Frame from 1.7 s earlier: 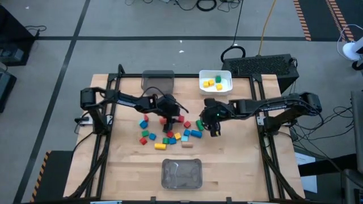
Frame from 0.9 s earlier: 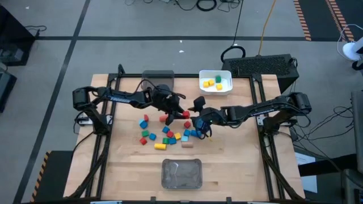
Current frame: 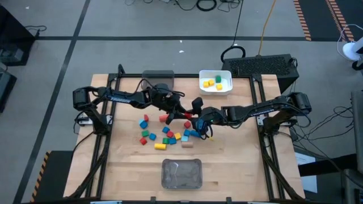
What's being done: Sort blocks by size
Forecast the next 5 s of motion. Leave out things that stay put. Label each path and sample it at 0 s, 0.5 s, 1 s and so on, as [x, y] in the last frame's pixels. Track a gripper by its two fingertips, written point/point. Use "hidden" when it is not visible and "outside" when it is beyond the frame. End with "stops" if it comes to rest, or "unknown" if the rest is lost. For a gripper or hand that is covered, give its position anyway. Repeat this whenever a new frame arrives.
red cube: [188, 114] [188, 114] [195, 107] hidden hidden hidden [211, 85] stops
robot's left gripper: [188, 114]/[187, 118] [188, 114]/[187, 118] [186, 108]/[185, 113] [181, 109]/[182, 115] [178, 111]/[179, 117] [178, 112]/[179, 118] [180, 115]/[179, 122] [183, 118]/[181, 126] [185, 118]/[182, 125] [189, 121]/[185, 128] [192, 122]/[188, 129]
robot's right gripper: [187, 118]/[186, 113] [188, 116]/[187, 111] [196, 109]/[196, 104] [207, 96]/[208, 92] [208, 85]/[210, 82] [209, 88]/[212, 83] [210, 84]/[213, 78] [206, 100]/[208, 93] [207, 113]/[208, 106] [211, 118]/[212, 111] [211, 120]/[212, 113]

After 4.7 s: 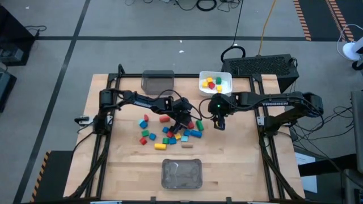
red cube: [190, 125] [190, 126] [190, 126] [189, 123] [193, 119] [198, 117] [199, 117] [202, 115] [208, 104] [213, 91] hidden
robot's left gripper: [191, 121]/[187, 128] [194, 123]/[189, 129] [192, 124]/[188, 130] [190, 121]/[189, 126] [194, 118]/[193, 122] [199, 116]/[199, 120] [200, 117]/[200, 121] [200, 117]/[199, 121] [198, 113]/[197, 119] [194, 115]/[193, 120] [182, 106]/[181, 113]
robot's right gripper: [211, 120]/[212, 112] [211, 121]/[212, 113] [211, 121]/[211, 114] [208, 117]/[209, 109] [205, 121]/[205, 113] [199, 121]/[199, 114] [198, 120]/[198, 114] [200, 116]/[200, 112] [208, 104]/[209, 100] [215, 86]/[217, 82] [215, 86]/[218, 83]

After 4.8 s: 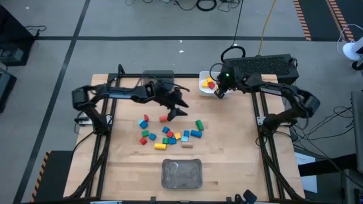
robot's left gripper: [188, 107]/[187, 115] [174, 109]/[174, 116] [171, 110]/[173, 118] [170, 120]/[171, 128] [170, 130]/[169, 138] [172, 131]/[170, 140] [172, 128]/[170, 136] [172, 129]/[170, 137] [172, 128]/[170, 137] [173, 129]/[172, 137] [173, 129]/[173, 133]
robot's right gripper: [218, 85]/[220, 82] [215, 85]/[219, 81] [213, 86]/[218, 81] [205, 99]/[207, 92] [197, 114]/[198, 107] [196, 127]/[196, 119] [193, 130]/[192, 122] [191, 129]/[190, 122] stops

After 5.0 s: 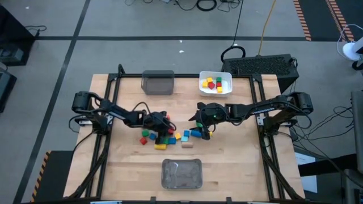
red cube: [170, 130] [177, 125] [183, 119] [185, 116] [186, 114] [188, 112] [192, 105] hidden hidden hidden hidden
robot's left gripper: [173, 129]/[173, 133] [179, 123]/[179, 127] [187, 118]/[187, 123] [188, 112]/[188, 116] [189, 112]/[189, 115] [189, 111]/[189, 116] [184, 104]/[185, 110] [174, 104]/[176, 110] [168, 106]/[171, 113] [168, 108]/[171, 114] [167, 109]/[170, 116]
robot's right gripper: [189, 129]/[189, 121] [190, 129]/[188, 121] [187, 124]/[185, 117] [186, 119]/[184, 113] [185, 117]/[184, 112] [185, 115]/[184, 112] [193, 103]/[193, 99] [212, 83]/[213, 79] [219, 79]/[222, 76] [220, 81]/[224, 76] [213, 87]/[216, 82]

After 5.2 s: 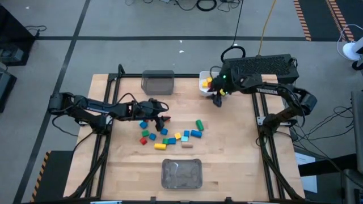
yellow cube: [178, 136] [178, 136] [178, 136] [178, 134] [179, 132] [181, 124] [184, 120] [186, 120] [187, 120] [187, 121] [192, 105]
robot's left gripper: [168, 111]/[171, 117] [175, 125]/[177, 133] [178, 131]/[180, 139] [177, 133]/[180, 140] [178, 131]/[180, 135] [182, 124]/[184, 128] [185, 120]/[186, 124] [187, 119]/[188, 122] [187, 121]/[188, 124] [187, 120]/[188, 125] [182, 116]/[183, 121]
robot's right gripper: [206, 98]/[207, 93] [200, 110]/[200, 104] [200, 110]/[200, 104] [200, 110]/[200, 104] [197, 112]/[198, 106] [193, 122]/[191, 116] [190, 124]/[188, 118] [189, 126]/[185, 117] [186, 125]/[184, 119] [186, 121]/[185, 116] [191, 106]/[190, 102]

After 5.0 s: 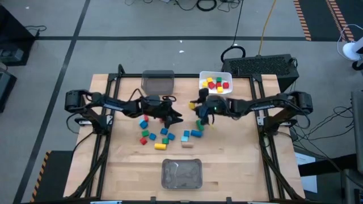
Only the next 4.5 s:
yellow cube: [192, 105] [208, 81] [210, 81] [213, 82] [214, 82] hidden [214, 82] stops
tan wooden cylinder: [187, 145] [187, 145] [187, 145] [187, 145] [187, 145] [187, 145] [187, 146] [187, 148] [187, 151] [188, 154]
robot's left gripper: [182, 116]/[183, 121] [178, 117]/[180, 122] [177, 115]/[180, 120] [174, 115]/[177, 121] [175, 116]/[177, 123] [180, 120]/[181, 128] [186, 129]/[186, 136] [189, 131]/[189, 139] [189, 130]/[189, 135] [190, 125]/[190, 130]
robot's right gripper: [191, 106]/[190, 102] [204, 88]/[205, 84] [211, 82]/[212, 79] [212, 81]/[215, 77] [210, 80]/[214, 74] [205, 89]/[208, 82] [202, 97]/[205, 90] [203, 100]/[205, 93] [202, 103]/[204, 96] [199, 114]/[199, 106]

